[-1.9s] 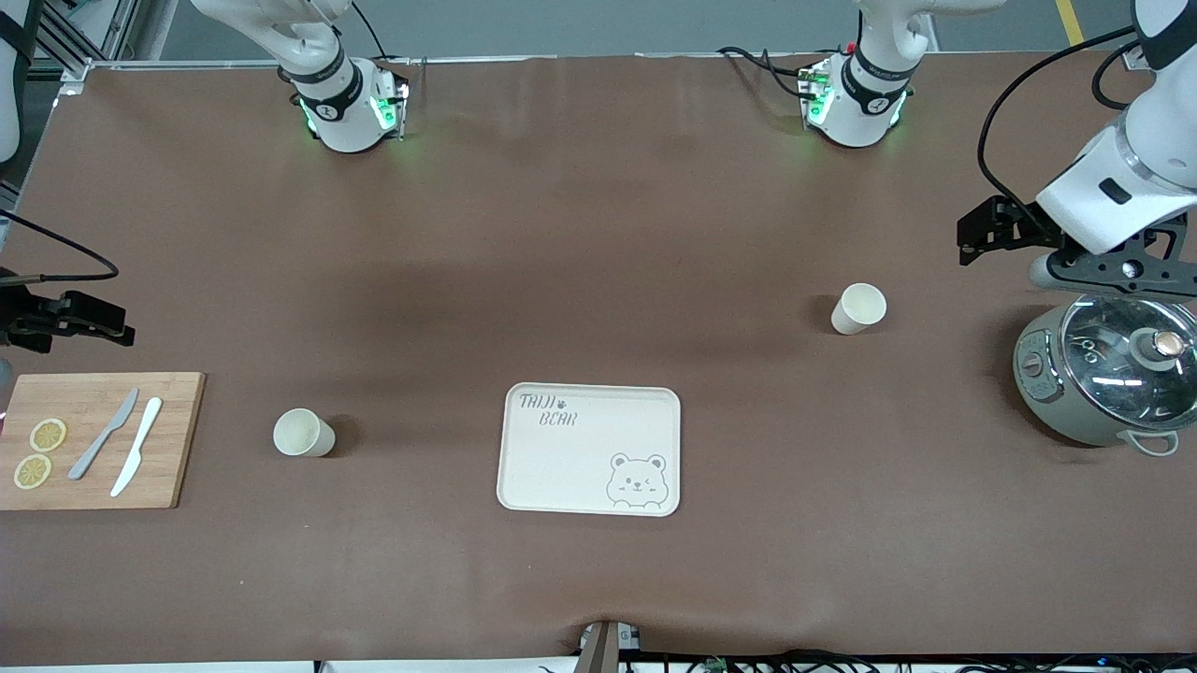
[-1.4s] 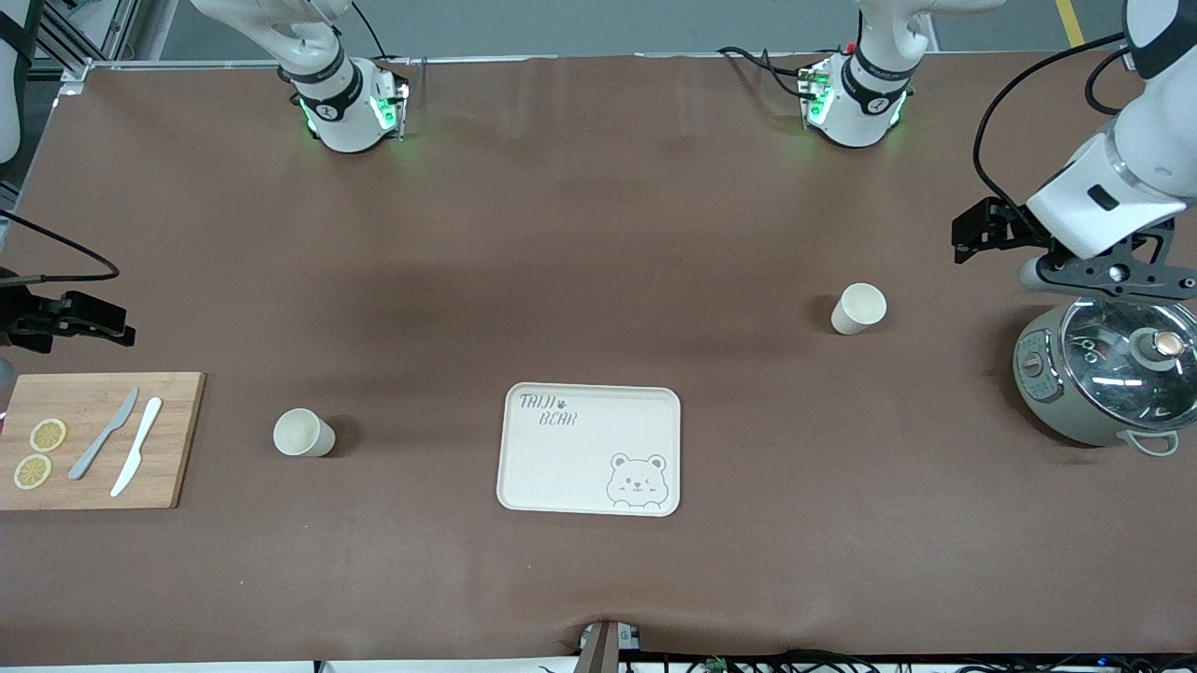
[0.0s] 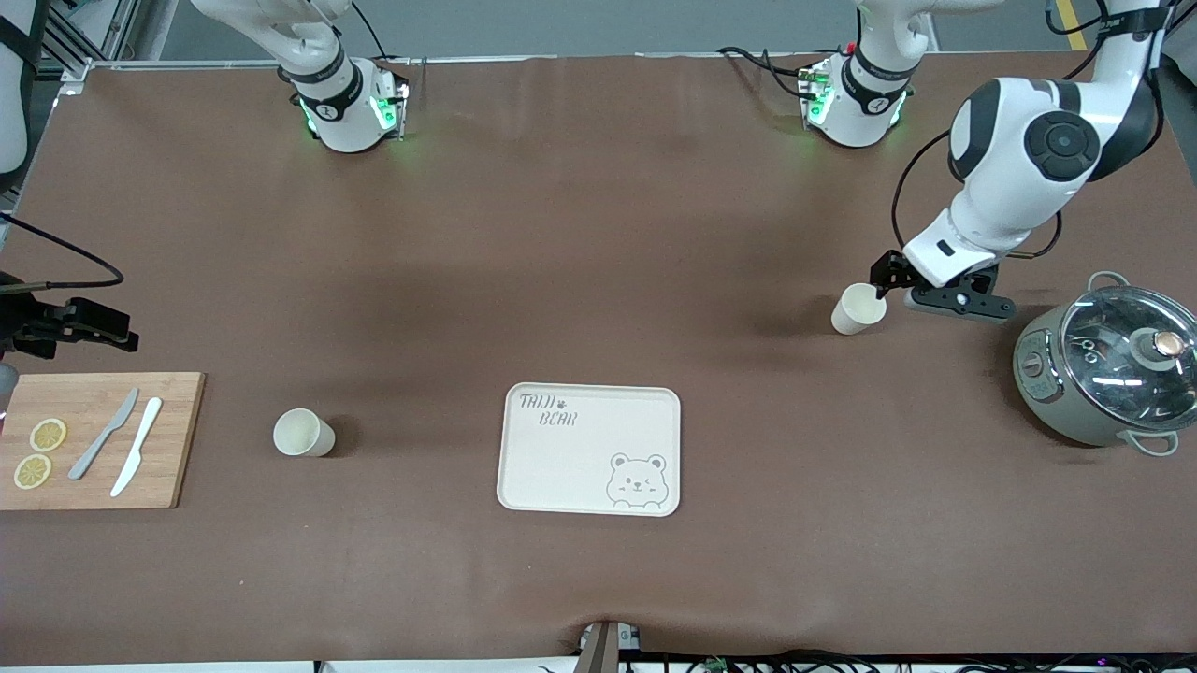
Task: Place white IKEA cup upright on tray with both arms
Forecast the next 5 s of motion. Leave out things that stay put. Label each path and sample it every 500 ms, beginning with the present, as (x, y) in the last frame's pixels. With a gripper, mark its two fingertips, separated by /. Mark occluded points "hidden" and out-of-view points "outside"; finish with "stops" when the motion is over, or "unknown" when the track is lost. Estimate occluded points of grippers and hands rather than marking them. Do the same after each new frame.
white cup: (858, 308) (858, 308) (858, 308) (858, 308) (858, 308) (859, 305) (862, 300) (848, 314) (814, 338) (737, 363) (672, 385)
robot's left gripper: (880, 295)/(938, 305) (872, 297)/(927, 308) (870, 309)/(922, 319) (865, 314)/(915, 324) (860, 306)/(908, 315) (861, 305)/(898, 312) (876, 309)/(880, 310) (876, 322)/(879, 323) (831, 342)/(833, 342) (757, 372)/(760, 371) (685, 388)/(688, 388)
robot's right gripper: (59, 352)/(134, 345) (105, 392)/(174, 385) (174, 425)/(234, 418) (211, 431)/(267, 424) (225, 442)/(280, 435) (233, 446)/(286, 439) (238, 442)/(291, 436) (251, 442)/(302, 434) (256, 444)/(308, 437) (263, 444)/(304, 438) (281, 443)/(292, 441)

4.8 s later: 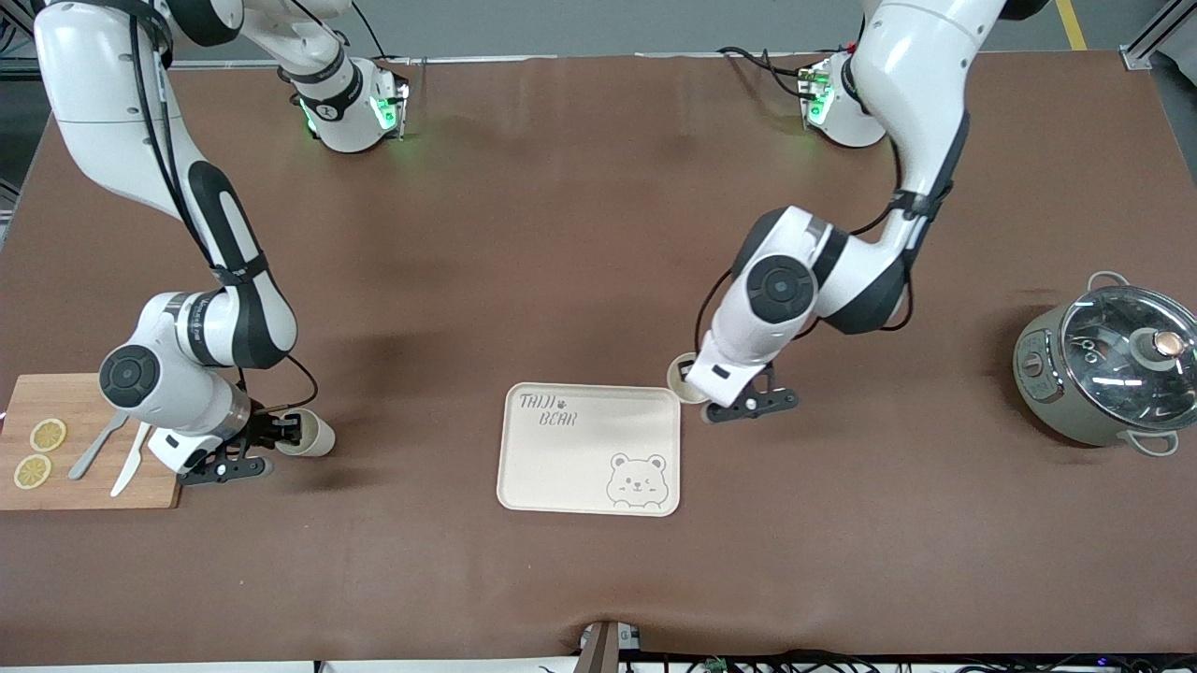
white cup: (690, 378) (655, 397) (639, 417) stops
white cup: (303, 434) (301, 436) (301, 436) (310, 439) (361, 443) (423, 436) (484, 441) (523, 440) (539, 442) stops
robot's left gripper: (708, 381)/(710, 380) (669, 400)/(672, 399) (652, 419)/(654, 418) (652, 423)/(654, 422) (644, 427)/(660, 421) (638, 423)/(685, 406) (657, 393)/(709, 374) (798, 384)/(859, 370) (892, 394)/(954, 385) (938, 384)/(1003, 374) (964, 347)/(1032, 342)
robot's right gripper: (274, 444)/(297, 440) (287, 443)/(289, 443) (287, 443)/(289, 443) (295, 444)/(298, 444) (346, 443)/(348, 444) (409, 433)/(412, 433) (475, 438)/(478, 438) (517, 438)/(519, 438) (532, 438)/(534, 439) stops

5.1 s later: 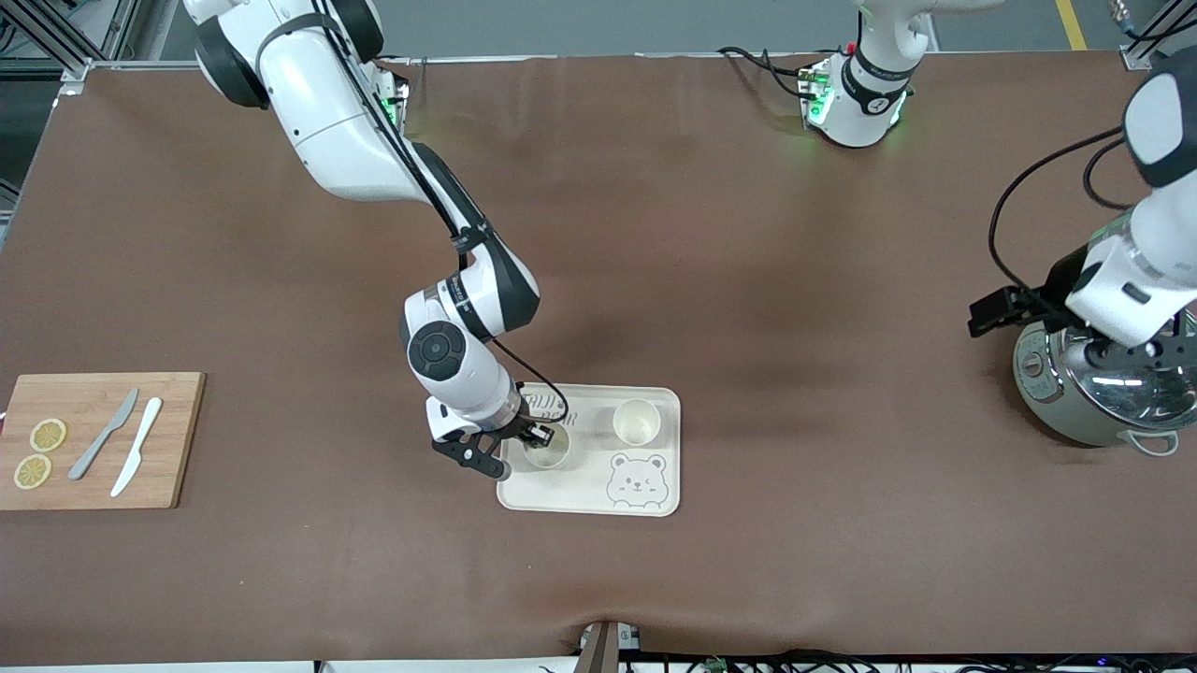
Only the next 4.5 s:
robot's left gripper: (974, 331)/(1043, 327) (1015, 264)/(1091, 261) (1022, 241)/(1100, 239) (1033, 239)/(1114, 238) (1023, 252)/(1103, 253) (1023, 251)/(1103, 252) (1020, 237)/(1101, 246) (1025, 233)/(1108, 243) (1035, 235)/(1120, 243) (1033, 237)/(1118, 244)
robot's right gripper: (531, 439)/(538, 442) (517, 432)/(550, 446) (511, 429)/(555, 447) (511, 416)/(558, 435) (445, 378)/(502, 394) (246, 321)/(316, 328) (45, 278)/(124, 283) (3, 283)/(84, 285) (17, 286)/(97, 286) (27, 290)/(103, 289)

